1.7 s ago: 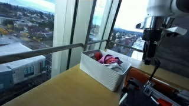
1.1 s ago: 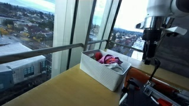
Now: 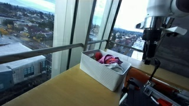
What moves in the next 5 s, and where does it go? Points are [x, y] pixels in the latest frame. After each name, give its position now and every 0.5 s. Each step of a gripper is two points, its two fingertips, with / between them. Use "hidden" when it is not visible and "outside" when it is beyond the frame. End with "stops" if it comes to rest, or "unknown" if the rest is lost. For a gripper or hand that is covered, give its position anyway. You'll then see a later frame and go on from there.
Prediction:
pink and orange garment: [110, 60] [110, 60] [110, 60] [110, 60] [111, 62] [111, 63] [111, 63] [112, 57] [108, 38] [103, 18] [98, 3]
white towel: [113, 67] [113, 67] [113, 67] [113, 67] [114, 68] [114, 69] [114, 69] [113, 65] [112, 50] [110, 33] [107, 21]
red plush radish with green leaves: [97, 57] [97, 57] [97, 57] [97, 57] [97, 57] [97, 57] [96, 57] [94, 57] [93, 58] [93, 59] [93, 59]
gripper: [144, 60]/[147, 64] [144, 60]/[147, 64] [143, 59]/[144, 63] [123, 48]/[120, 50] [113, 51]/[109, 53] [113, 65]/[108, 68] [111, 69]/[108, 72] [113, 64]/[112, 64] [119, 45]/[119, 45] [121, 19]/[121, 19] outside

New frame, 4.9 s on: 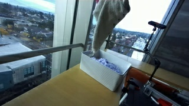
pink and orange garment: [99, 1] [95, 15] [92, 29] [88, 43] [82, 64] [76, 84] [73, 96] stops
white towel: [108, 19] [101, 35] [94, 52] [88, 68] [84, 76] [81, 85] [79, 90] stops
gripper: outside outside outside [89, 54]/[89, 54] [88, 74]/[87, 74] [84, 74]/[79, 77] [93, 54]/[84, 55] [104, 53]/[97, 54] [108, 64]/[101, 66] [107, 71]/[100, 74] [105, 72]/[102, 73]

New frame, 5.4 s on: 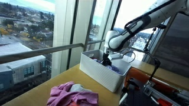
purple checkered cloth: [107, 68] [106, 60] [104, 52] [100, 37] [96, 24] [84, 39] [75, 63] [79, 79] [77, 89] [75, 94] [75, 94]
peach cloth: hidden hidden hidden hidden [80, 39] [65, 64] [58, 88] [59, 91] [63, 90] [66, 89] [66, 89]
gripper: [104, 72]/[104, 72] [104, 61]/[104, 61] [105, 38]/[105, 38] [105, 2]/[105, 2] outside outside [76, 22]/[76, 22] [84, 61]/[84, 61] [78, 86]/[78, 86] [79, 94]/[77, 95] [84, 65]/[74, 67]

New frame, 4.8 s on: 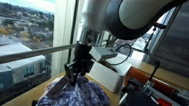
dark teal garment: hidden hidden hidden hidden hidden hidden [103, 72] [102, 64] [99, 52] [96, 37] [71, 41]
brown plush animal: [107, 68] [107, 68] [107, 68] [107, 69] [107, 70] [107, 71] [106, 69] [106, 55] [106, 37] [107, 17] [105, 7]
gripper: [80, 80]/[73, 84] [95, 44]/[83, 43] [106, 49]/[98, 49] [109, 61]/[102, 63] [109, 69]/[102, 71] [107, 72]/[101, 74] [104, 72]/[102, 73] [102, 66]/[102, 66] [103, 46]/[103, 46] [95, 22]/[95, 22] outside

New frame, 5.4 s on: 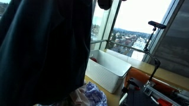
dark teal garment: [47, 50] [67, 70] [64, 91] [62, 95] [65, 94] [67, 92] stops
brown plush animal: [103, 1] [98, 33] [90, 71] [85, 83] [84, 79] [84, 77] [92, 82] [92, 83] stops
gripper: outside [77, 34]/[77, 34] [84, 77]/[84, 77] [74, 92]/[74, 92] [75, 83]/[71, 85] [83, 54]/[71, 56] [95, 47]/[85, 48] [103, 53]/[96, 55] [98, 53]/[92, 54] [96, 58]/[90, 60] [94, 62]/[90, 63]

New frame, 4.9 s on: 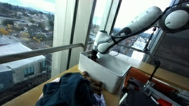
peach cloth: [66, 91] [66, 91] [66, 91] [66, 91] [66, 91] [65, 91] [64, 91] [62, 90] stops
dark teal garment: [67, 91] [67, 91] [67, 91] [67, 91] [66, 92] [64, 94] [62, 94] [59, 94] [57, 93] [58, 92] [58, 92]
red plush radish with green leaves: [92, 63] [91, 53] [89, 44] [85, 42] [81, 63] [83, 84] [82, 85] [81, 86] [83, 87] [93, 88] [94, 89]
gripper: [94, 62]/[90, 63] [92, 59]/[91, 59] [92, 43]/[91, 43] [90, 36]/[88, 36] [87, 62]/[85, 62] [92, 90]/[90, 91] [89, 97]/[88, 98] [91, 87]/[84, 93] [94, 68]/[81, 75] [95, 55]/[81, 60] [93, 58]/[78, 65]

